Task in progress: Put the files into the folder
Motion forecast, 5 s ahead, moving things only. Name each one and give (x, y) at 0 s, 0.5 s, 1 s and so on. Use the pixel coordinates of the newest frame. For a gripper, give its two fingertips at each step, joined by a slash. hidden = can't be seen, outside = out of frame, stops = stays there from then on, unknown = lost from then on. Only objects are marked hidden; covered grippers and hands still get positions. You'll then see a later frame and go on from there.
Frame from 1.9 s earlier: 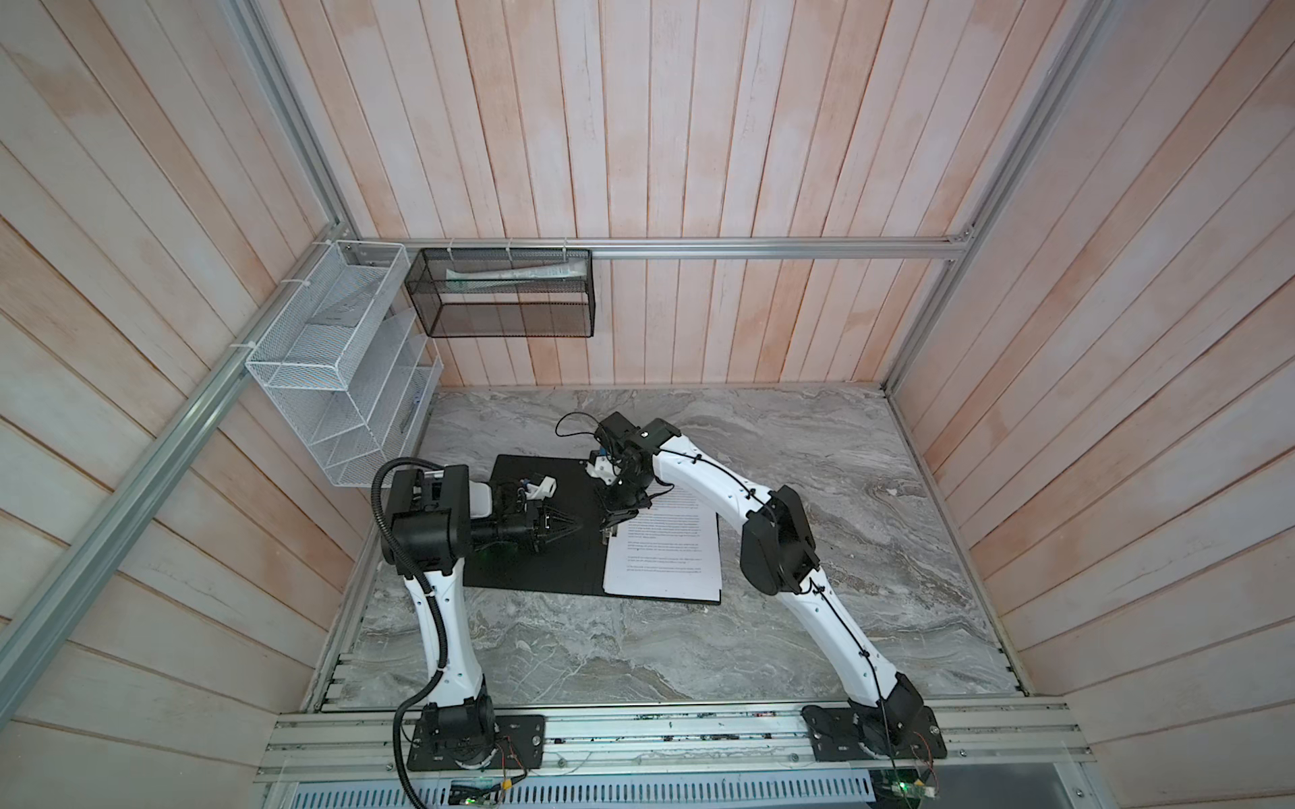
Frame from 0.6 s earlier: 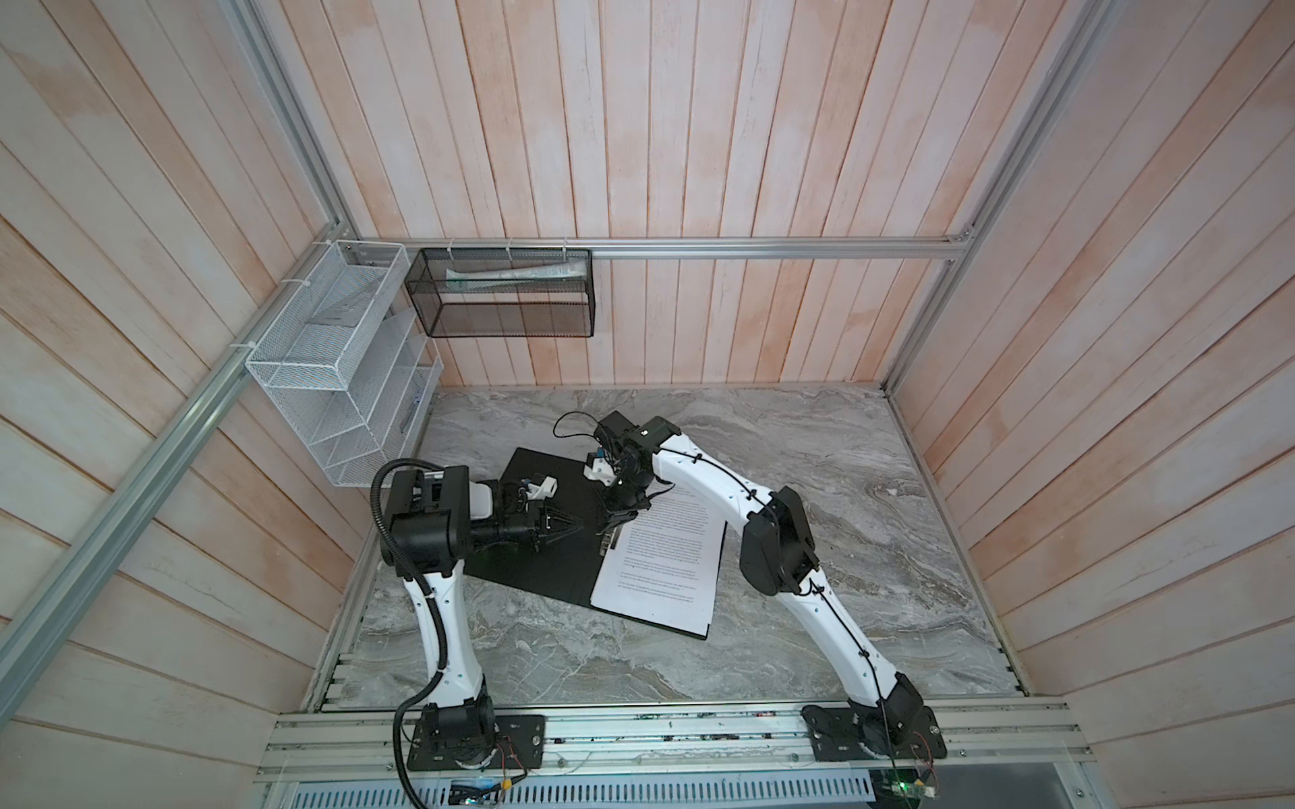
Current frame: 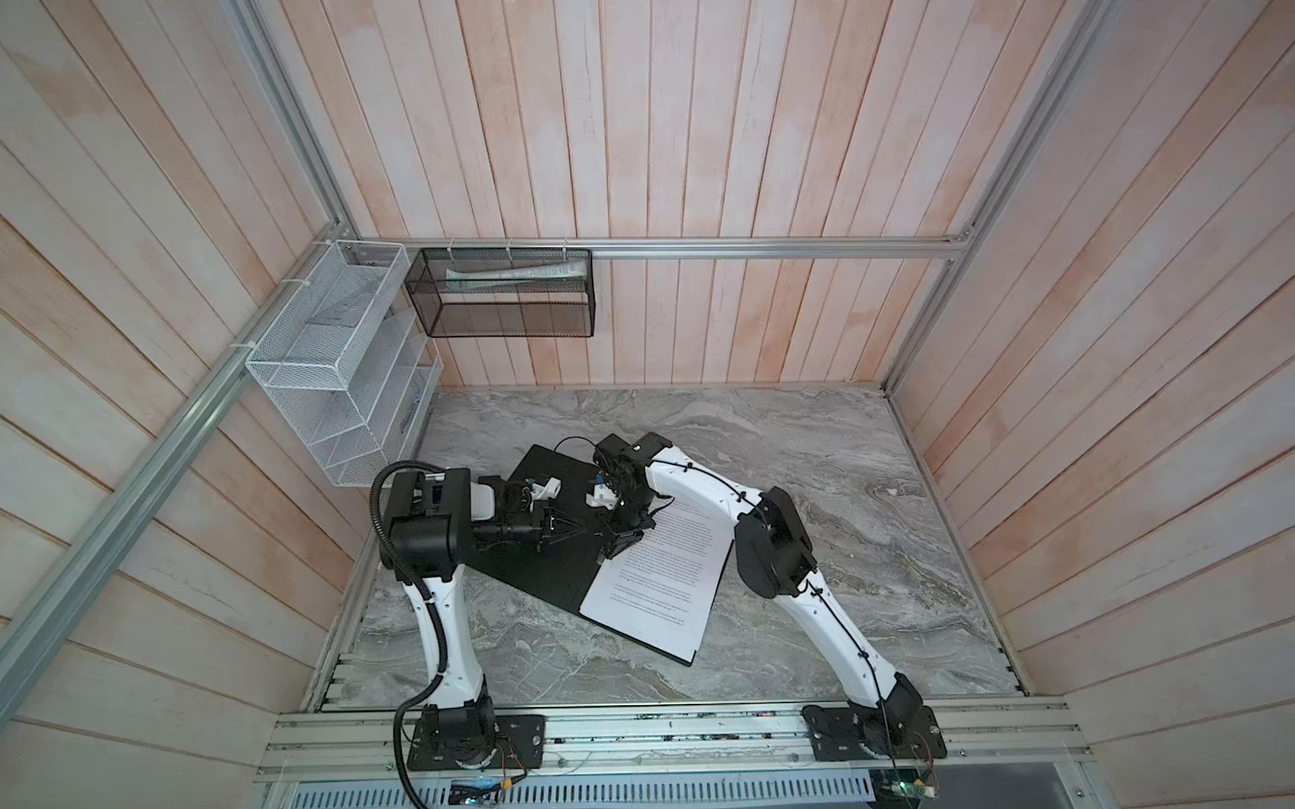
black folder with printed papers: (603, 544) (603, 544) (603, 544) (603, 544) (603, 544) (587, 541) stops
robot's left gripper: (587, 528)/(587, 528) (587, 529)/(587, 529) (578, 499)/(578, 499) (570, 500)/(570, 500) (566, 500)/(566, 500) (563, 501)/(563, 501) (557, 519)/(557, 519) (546, 520)/(546, 520) (546, 528)/(546, 528) (549, 538)/(550, 538) (558, 541)/(558, 540)
robot's right gripper: (605, 556)/(610, 555) (609, 532)/(616, 530) (683, 553)/(694, 555) (702, 583)/(714, 589) (709, 585)/(721, 592) (701, 555)/(711, 562) (690, 488)/(698, 493) (686, 475)/(694, 479) (686, 465)/(695, 467) (613, 454)/(624, 452) (588, 486)/(599, 484)

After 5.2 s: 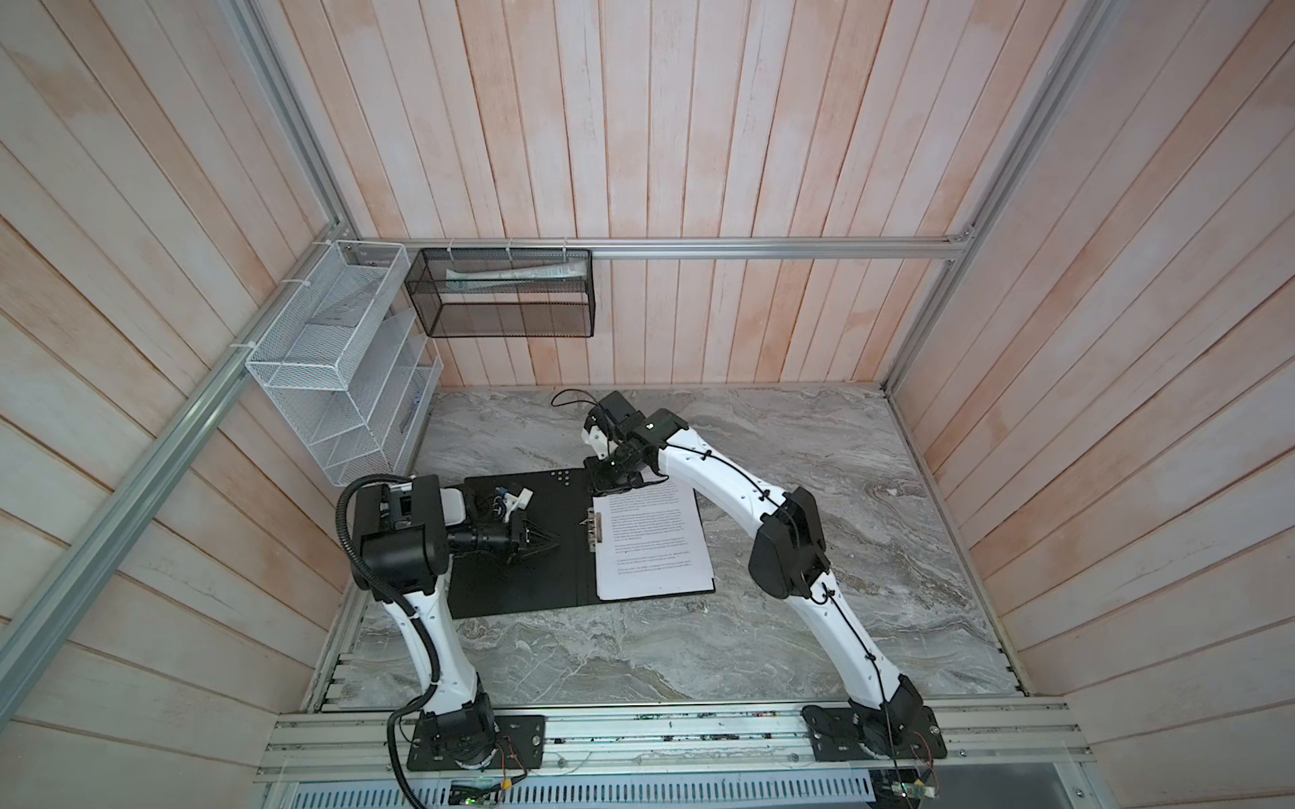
robot's right gripper: (584, 493)/(595, 491) (575, 509)/(586, 506) (579, 521)/(587, 518) (581, 526)/(588, 524) (584, 534)/(587, 532) (587, 549)/(589, 548) stops

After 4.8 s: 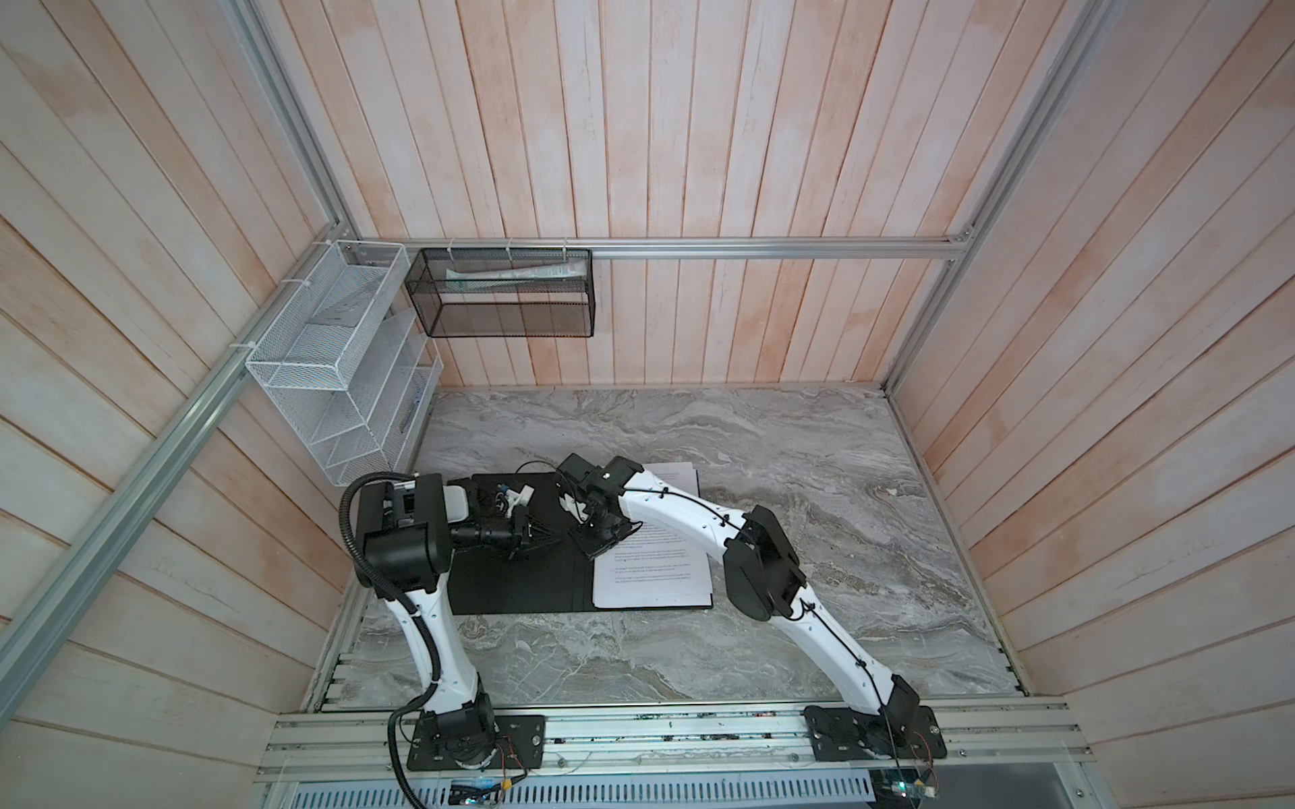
black folder with printed papers: (581, 540) (581, 540) (581, 540) (581, 540) (581, 540) (581, 540) (581, 540) (581, 540) (632, 528) (656, 522) (656, 522)
robot's left gripper: (560, 537)/(560, 536) (560, 537)/(560, 536) (556, 525)/(556, 525) (529, 531)/(548, 521) (481, 553)/(511, 538) (456, 558)/(496, 543) (443, 566)/(486, 548) (451, 575)/(492, 560) (498, 559)/(534, 550) (529, 554)/(561, 545) (531, 551)/(564, 541)
robot's right gripper: (592, 553)/(594, 552) (595, 548)/(598, 547) (596, 501)/(601, 499) (672, 487)/(683, 487) (700, 512)/(711, 515) (701, 516)/(712, 520) (702, 523)/(712, 526) (654, 511)/(665, 512) (628, 507)/(639, 507) (752, 480)/(763, 485) (774, 510)/(784, 517)

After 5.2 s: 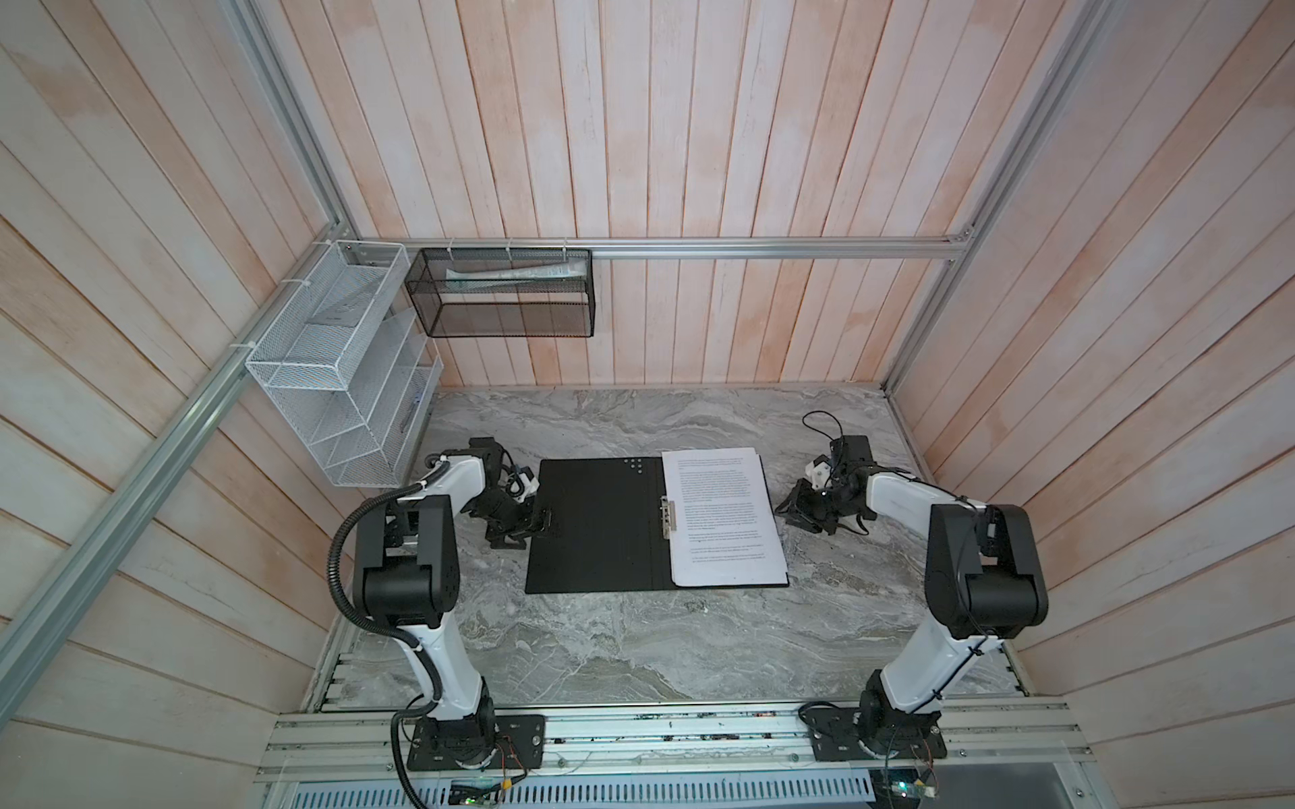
black folder with printed papers: (656, 522) (656, 522) (656, 521) (662, 519) (672, 515) (679, 512) (679, 514) (672, 518) (671, 519) (677, 518) (687, 514)
robot's left gripper: (527, 546)/(560, 536) (523, 534)/(556, 524) (529, 537)/(561, 525) (541, 537)/(568, 521) (552, 528)/(573, 510) (562, 521)/(576, 503) (562, 538)/(582, 521) (553, 542)/(582, 529) (548, 544)/(586, 537) (562, 543)/(591, 526) (574, 547)/(595, 525)
robot's right gripper: (776, 512)/(786, 519) (775, 512)/(784, 519) (770, 508)/(779, 514) (770, 504)/(778, 510) (778, 501)/(787, 507) (784, 497)/(794, 503) (785, 497)/(794, 503) (778, 499)/(786, 505) (775, 501)/(784, 506) (782, 497)/(791, 502) (788, 489)/(797, 494)

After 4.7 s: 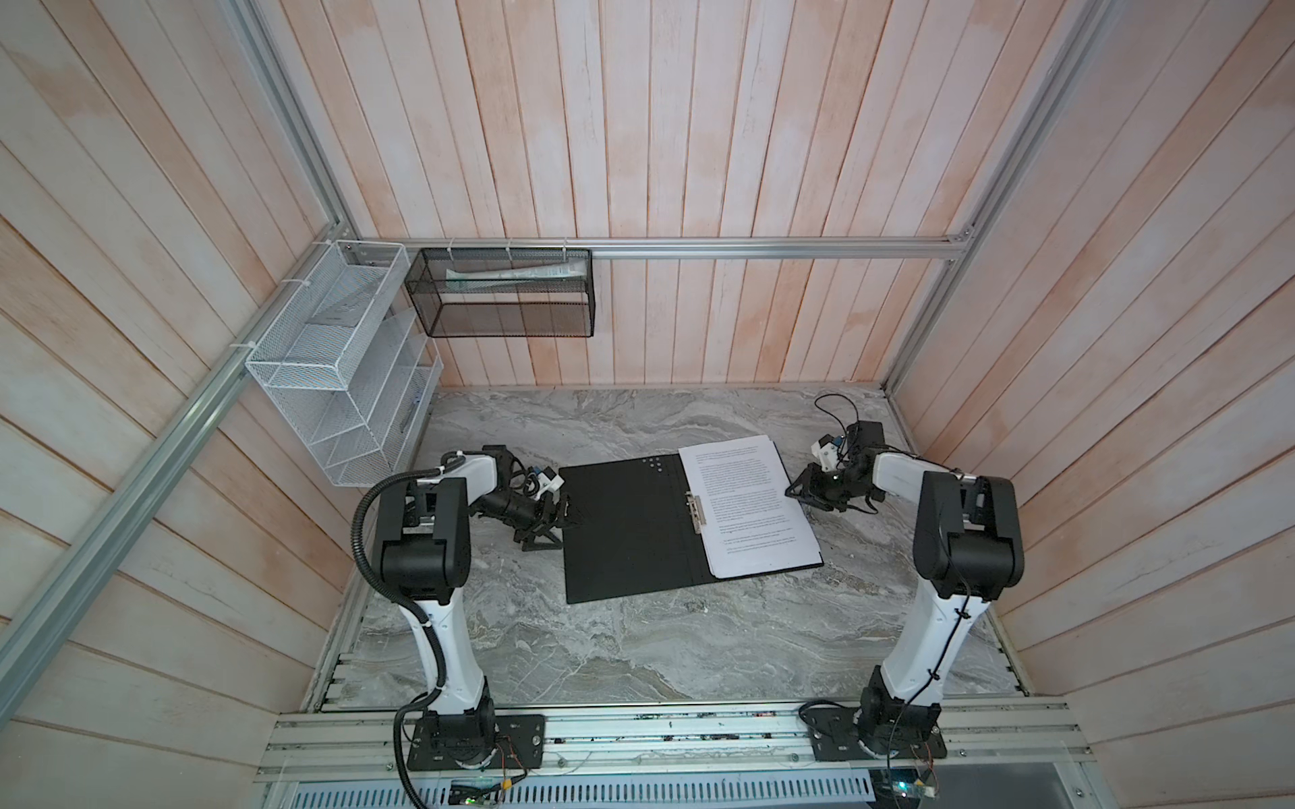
black folder with printed papers: (684, 516) (687, 513) (685, 509) (681, 502) (630, 502) (605, 504) (605, 504) (605, 504) (605, 504) (614, 505) (621, 506)
robot's left gripper: (566, 545)/(591, 526) (574, 543)/(595, 522) (569, 531)/(590, 509) (564, 525)/(586, 504) (586, 518)/(602, 499) (575, 513)/(595, 496) (519, 483)/(557, 479) (494, 478)/(534, 475) (488, 477)/(528, 472) (501, 478)/(537, 472) (512, 485)/(544, 479)
robot's right gripper: (784, 495)/(794, 500) (788, 489)/(797, 493) (785, 489)/(794, 493) (783, 476)/(791, 481) (731, 484)/(736, 490) (736, 491)/(742, 498) (735, 522)/(742, 529) (732, 522)/(740, 529) stops

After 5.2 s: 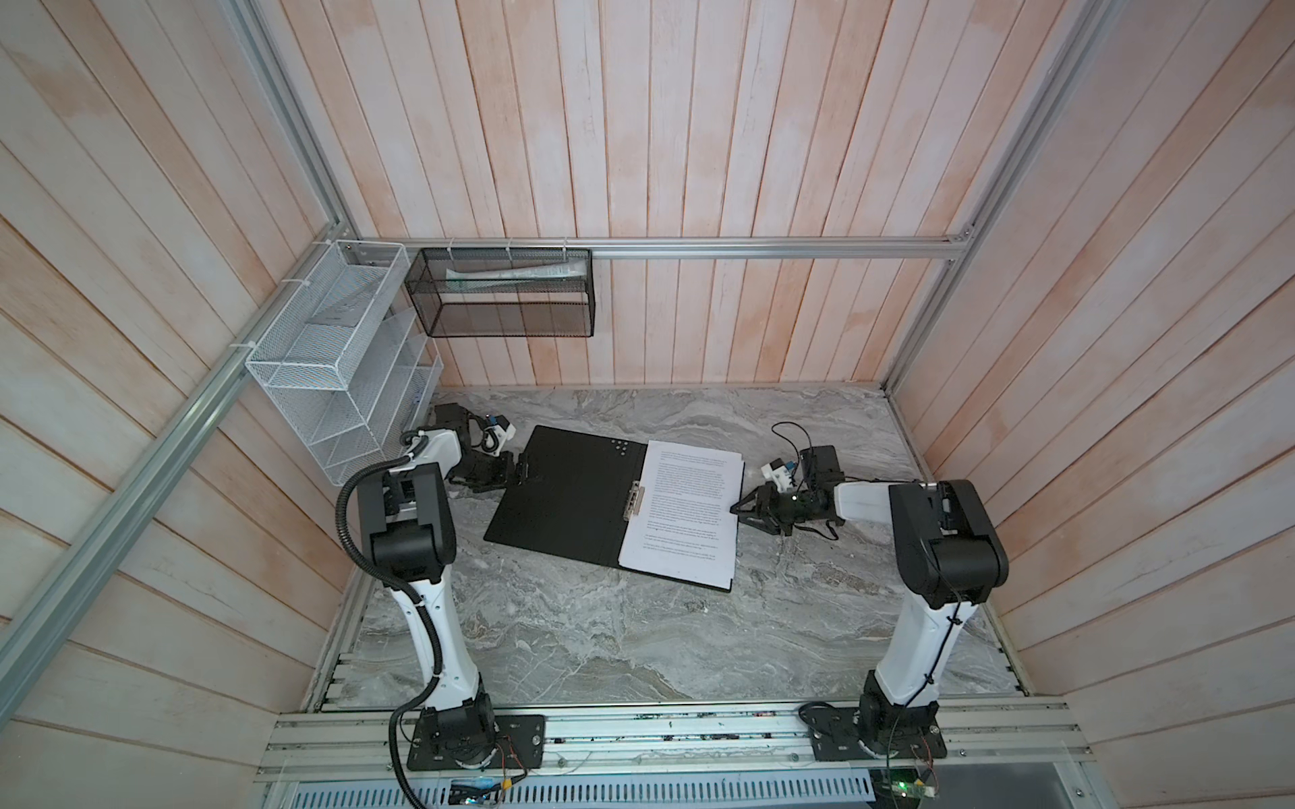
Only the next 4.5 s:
black folder with printed papers: (623, 506) (623, 506) (623, 506) (627, 506) (645, 508) (650, 508) (656, 508) (662, 510) stops
robot's left gripper: (512, 485)/(543, 480) (511, 486)/(542, 482) (512, 486)/(542, 482) (513, 487)/(540, 486) (531, 495)/(554, 491) (535, 498)/(556, 491) (539, 504)/(558, 495) (544, 513)/(562, 501) (548, 527)/(568, 513) (536, 518)/(562, 510)
robot's right gripper: (729, 510)/(737, 519) (728, 508)/(734, 517) (726, 511)/(734, 519) (728, 509)/(733, 518) (721, 514)/(725, 523) (728, 510)/(732, 518) (734, 500)/(738, 507) (741, 495)/(745, 500) (745, 485)/(747, 487) (748, 496)/(748, 496)

